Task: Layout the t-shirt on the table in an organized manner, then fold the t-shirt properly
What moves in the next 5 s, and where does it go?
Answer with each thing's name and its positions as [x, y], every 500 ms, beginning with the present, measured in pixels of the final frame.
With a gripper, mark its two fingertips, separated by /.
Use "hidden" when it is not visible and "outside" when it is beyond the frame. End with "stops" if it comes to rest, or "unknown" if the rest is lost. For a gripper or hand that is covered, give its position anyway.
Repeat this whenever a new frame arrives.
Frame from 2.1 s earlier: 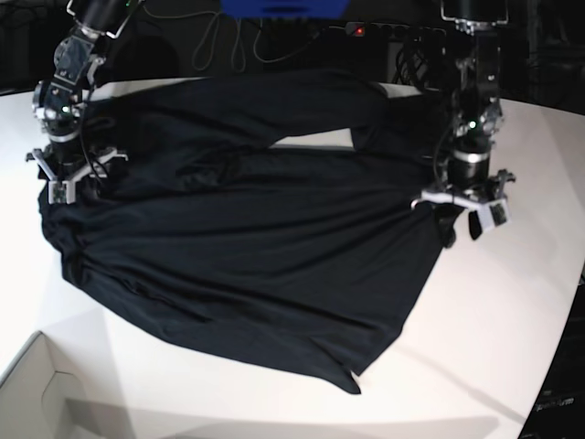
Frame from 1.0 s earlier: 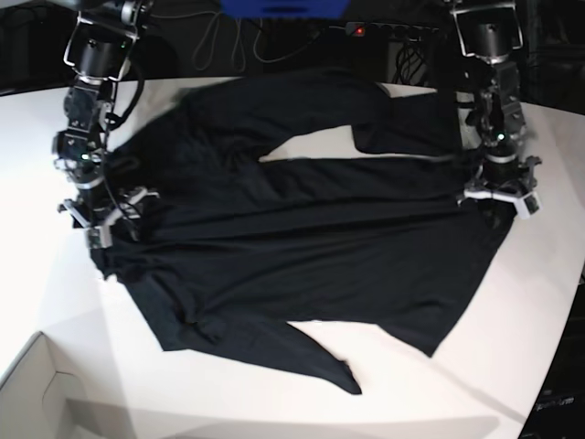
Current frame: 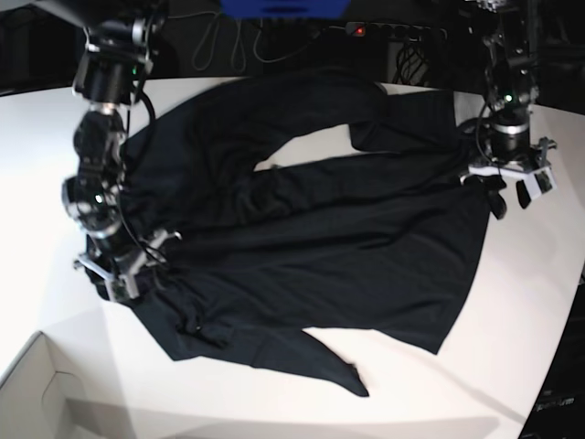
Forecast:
black long-sleeved t-shirt: [286, 221] [280, 222] [275, 223] [274, 224] [274, 224] [273, 225] [265, 218] [258, 214] stops
robot's left gripper: [519, 209]/[497, 218] [544, 161]/[523, 171] [530, 140]/[509, 150] [488, 154]/[466, 162] [488, 168]/[467, 177] [504, 192]/[481, 200] [467, 169]/[443, 175] [466, 152]/[442, 157] [462, 127]/[438, 131] [447, 103]/[423, 106] [431, 108]/[429, 108]
robot's right gripper: [157, 280]/[127, 287] [205, 298]/[179, 304] [161, 328]/[133, 327] [128, 307]/[95, 309] [126, 179]/[94, 183] [124, 185]/[95, 187] [95, 148]/[68, 147] [86, 137]/[59, 134] [91, 147]/[62, 144] [94, 139]/[66, 136] [94, 137]/[65, 134]

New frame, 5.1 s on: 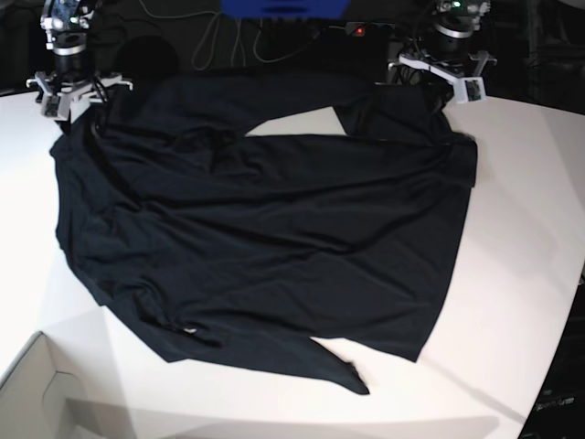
black long-sleeved t-shirt: [258, 212] [257, 214] [256, 216] [257, 218] [259, 219] [261, 223] [261, 228] [264, 236] [271, 241] stops
robot's left gripper: [431, 109]/[429, 109] [446, 120]/[443, 120] [468, 105]/[465, 106] [476, 103]/[474, 104] [493, 105]/[491, 106] [498, 108]/[496, 109] [500, 145]/[498, 145] [483, 159]/[481, 160] [492, 176]/[491, 177] [474, 181]/[471, 183] [472, 149]/[448, 161]
robot's right gripper: [96, 132]/[67, 130] [103, 114]/[75, 111] [103, 112]/[81, 108] [88, 116]/[86, 116] [60, 157]/[58, 157] [50, 167]/[48, 166] [53, 188]/[52, 187] [60, 209]/[58, 208] [60, 239]/[59, 239] [77, 243]/[76, 243] [75, 247]/[74, 246]

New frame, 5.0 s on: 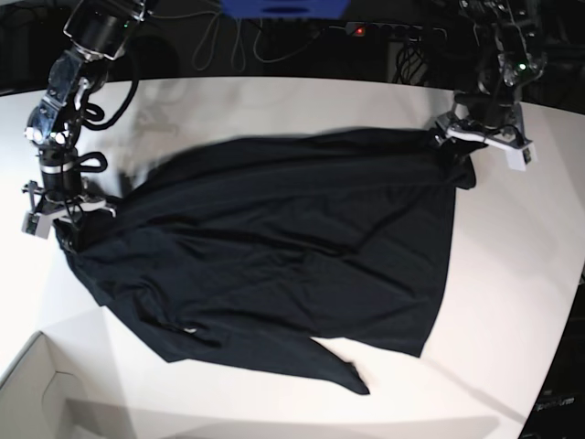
black long-sleeved t-shirt: [271, 241] [271, 241] [271, 241] [273, 241] [275, 242] [275, 242] [274, 242] [270, 236] [268, 232] stops
robot's left gripper: [472, 149]/[448, 161] [462, 131]/[436, 146] [446, 155]/[439, 160] [451, 161]/[449, 162] [458, 163]/[456, 165] [469, 174]/[468, 175] [471, 174]/[469, 175] [493, 176]/[492, 177] stops
robot's right gripper: [75, 247]/[74, 246] [75, 246]/[74, 245] [77, 236]/[76, 236] [88, 265]/[86, 265] [100, 254]/[77, 254] [99, 214]/[78, 212] [101, 204]/[90, 202] [68, 180]/[66, 180] [74, 167]/[67, 165] [130, 148]/[101, 146] [212, 127]/[183, 130]

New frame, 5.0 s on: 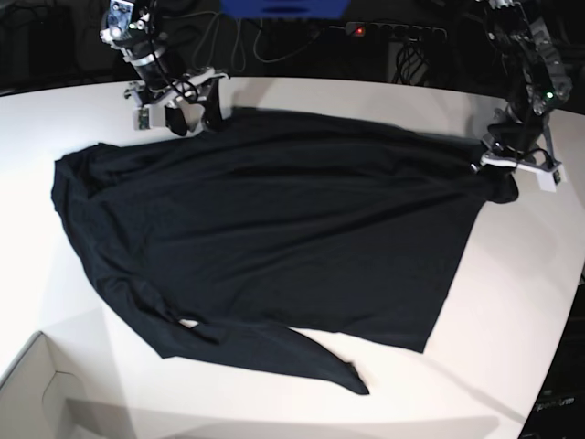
black long-sleeved t-shirt: [271, 229] [271, 228] [271, 227] [270, 224] [271, 226] [270, 233] [265, 241] [261, 246] stops
robot's left gripper: [495, 176]/[493, 177] [495, 176]/[493, 177] [495, 176]/[493, 177] [499, 185]/[498, 186] [510, 171]/[508, 172] [513, 188]/[512, 189] [503, 219]/[501, 221] [497, 243]/[496, 245] [483, 250]/[482, 251] [493, 251]/[473, 265] [497, 200]/[477, 213]
robot's right gripper: [212, 127]/[183, 130] [213, 137]/[202, 138] [193, 130]/[191, 130] [204, 94]/[203, 94] [175, 110]/[174, 110] [184, 160]/[182, 161] [185, 174]/[183, 174] [179, 191]/[177, 192] [181, 195]/[180, 196] [162, 199]/[139, 203] [132, 174]/[108, 176]

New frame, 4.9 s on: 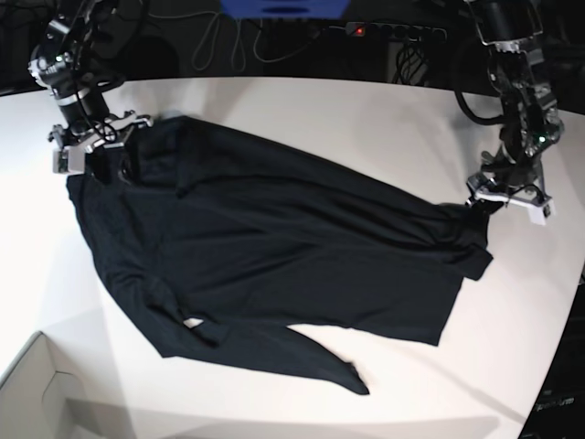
black long-sleeved t-shirt: [261, 246] [261, 246] [261, 246] [270, 243] [294, 236] [298, 234] [303, 231] stops
robot's left gripper: [497, 202]/[477, 215] [502, 219]/[476, 239] [485, 226]/[456, 246] [476, 227]/[474, 228] [513, 198]/[512, 199] [514, 191]/[513, 192] [524, 181]/[523, 183] stops
robot's right gripper: [131, 178]/[107, 180] [135, 162]/[107, 164] [135, 154]/[107, 156] [137, 141]/[109, 144] [131, 138]/[105, 138] [154, 142]/[127, 145] [160, 159]/[134, 159] [134, 157]/[133, 157] [126, 156]/[122, 156] [159, 186]/[138, 189] [162, 190]/[140, 193]

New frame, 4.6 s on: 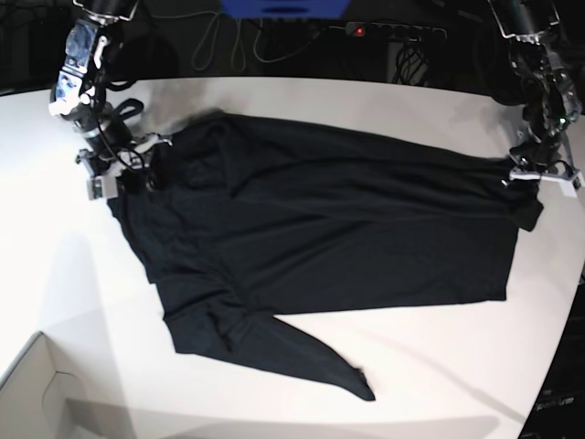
black long-sleeved t-shirt: [303, 231] [303, 231] [303, 231] [303, 231] [303, 231] [303, 231] [303, 231] [303, 234] [300, 231] [299, 227] [303, 219]
robot's left gripper: [524, 181]/[522, 182] [524, 182]/[522, 183] [524, 182]/[523, 184] [524, 182]/[523, 184] [524, 182]/[523, 184] [524, 183]/[522, 184] [524, 183]/[523, 184] [524, 183]/[522, 184] [524, 181]/[523, 183] [524, 171]/[522, 172] [533, 162]/[532, 163]
robot's right gripper: [159, 186]/[137, 188] [161, 190]/[139, 193] [153, 186]/[152, 186] [132, 177]/[131, 177] [164, 185]/[142, 190] [170, 183]/[145, 187] [158, 183]/[157, 183] [121, 172]/[120, 172] [106, 146]/[105, 146] [117, 134]/[116, 134] [117, 128]/[117, 128]

